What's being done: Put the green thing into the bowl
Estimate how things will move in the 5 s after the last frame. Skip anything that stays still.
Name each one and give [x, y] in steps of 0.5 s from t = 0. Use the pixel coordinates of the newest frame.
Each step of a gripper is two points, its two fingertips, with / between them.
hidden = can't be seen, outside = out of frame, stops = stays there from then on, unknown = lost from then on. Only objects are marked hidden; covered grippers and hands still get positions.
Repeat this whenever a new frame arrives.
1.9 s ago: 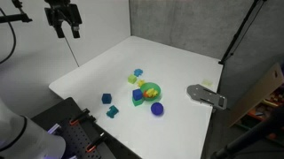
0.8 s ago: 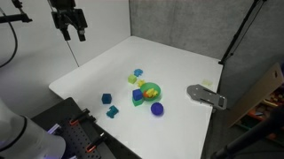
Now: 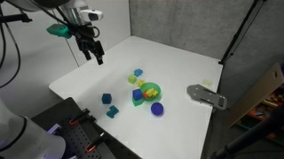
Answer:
dark green toy: [112, 112] [112, 112] [112, 112] [112, 112] [112, 112] [112, 112] [112, 112] [112, 112] [112, 112] [116, 110] [121, 106]
gripper: [100, 65]/[90, 61] [108, 79]/[99, 72] [112, 91]/[103, 83] [113, 100]/[105, 93] [114, 103]/[105, 96] [115, 106]/[106, 99] [117, 107]/[108, 101] [118, 110]/[110, 104] [118, 112]/[111, 105] [118, 111]/[114, 107] [125, 106]/[122, 102]

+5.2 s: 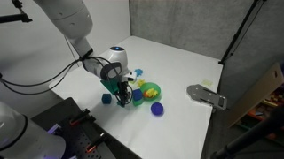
dark green toy: [122, 102] [130, 94] [139, 88] [145, 87] stops
gripper: [126, 102]/[122, 98] [133, 94]/[129, 90] [143, 88]/[140, 84] [149, 88]/[146, 84] [149, 86]/[146, 82] [150, 87]/[145, 80] [151, 83]/[145, 77] [145, 83]/[137, 76] [135, 79]/[126, 72] [129, 67]/[119, 61] [123, 55]/[112, 48]

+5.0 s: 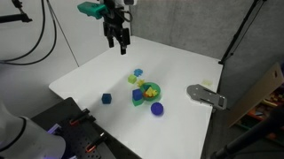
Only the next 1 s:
gripper: [123, 55]/[112, 48] [113, 46]/[102, 40] [104, 53]/[93, 45]

